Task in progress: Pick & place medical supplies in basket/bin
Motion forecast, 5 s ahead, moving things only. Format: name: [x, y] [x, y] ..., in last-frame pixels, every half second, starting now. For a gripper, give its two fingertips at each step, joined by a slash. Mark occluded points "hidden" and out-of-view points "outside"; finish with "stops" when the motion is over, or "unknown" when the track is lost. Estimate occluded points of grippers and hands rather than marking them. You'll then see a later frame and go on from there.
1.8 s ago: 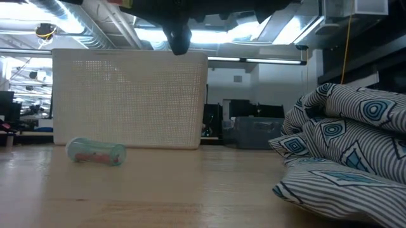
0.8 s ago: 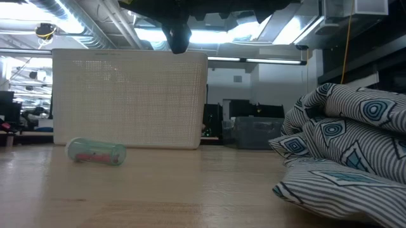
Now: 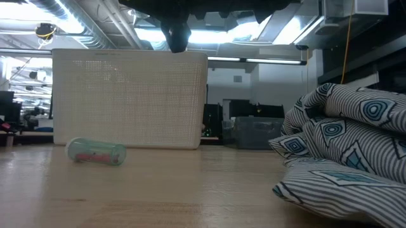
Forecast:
robot's left gripper: outside outside outside outside outside/[64, 1] outside outside outside outside outside outside
robot's right gripper: outside outside outside outside/[118, 7] [123, 14]/[130, 42] [123, 18]/[131, 44] [120, 15]/[132, 43] [117, 6]/[130, 37] stops

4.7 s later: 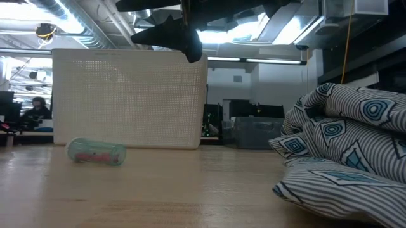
robot's left gripper: outside outside outside outside outside outside [18, 11]/outside [77, 93]/[52, 96] [90, 112]/[67, 116] [95, 145]/[71, 153] [107, 149]/[84, 157]
robot's right gripper: [117, 8]/[131, 38] [117, 7]/[130, 37] [117, 6]/[130, 37] [117, 6]/[130, 37] [117, 7]/[131, 38] [117, 7]/[130, 38] outside/[144, 7] outside/[156, 12] stops

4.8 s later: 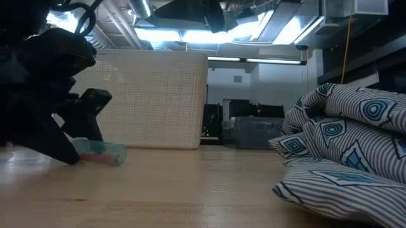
translucent green tube with red contents: [96, 152] [100, 151] [97, 151] [99, 152] [98, 151] [102, 151] [103, 149] [101, 137] [67, 109] [12, 68] hidden
robot's left gripper: [103, 153]/[80, 162] [100, 140]/[83, 144] [95, 133]/[75, 136] [93, 137]/[72, 140] [99, 153]/[79, 159] [104, 148]/[86, 153] [101, 152]/[86, 156] [99, 144]/[86, 145] [81, 121]/[66, 119] [26, 63]/[4, 56] outside

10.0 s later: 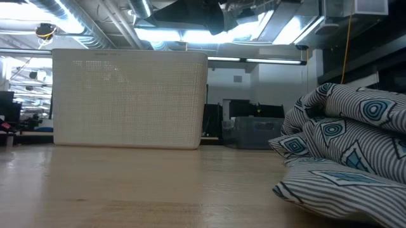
robot's left gripper: outside outside outside outside [82, 35]/[46, 24] outside outside outside [44, 2]/outside stops
robot's right gripper: outside/[154, 16] outside/[154, 16] outside/[154, 17] outside/[153, 16] [182, 61]/[197, 73] [271, 110]/[285, 113] [296, 110]/[310, 114] [306, 122]/[317, 124] [314, 141]/[325, 141] [306, 141]/[309, 141] [291, 133]/[291, 133]

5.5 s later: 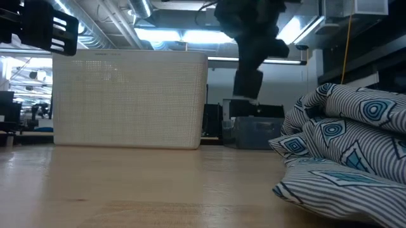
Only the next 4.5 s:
small dark box: [248, 84] [256, 89] [261, 95] [258, 109] [255, 121] hidden hidden hidden hidden hidden
robot's left gripper: [46, 9]/outside [46, 11]/outside [48, 10]/outside [63, 16]/outside [77, 23]/[43, 9] [78, 24]/[44, 10] [78, 25]/[44, 10] [78, 25]/[44, 11] [78, 25]/[45, 11] [80, 26]/[47, 14]
robot's right gripper: [242, 79]/[243, 80] [256, 83]/[257, 83] [255, 92]/[255, 93] [251, 108]/[252, 108] [251, 126]/[251, 126] [251, 132]/[252, 132] [251, 132]/[252, 132] [246, 131]/[254, 132] [244, 116]/[253, 118] [249, 96]/[258, 98]

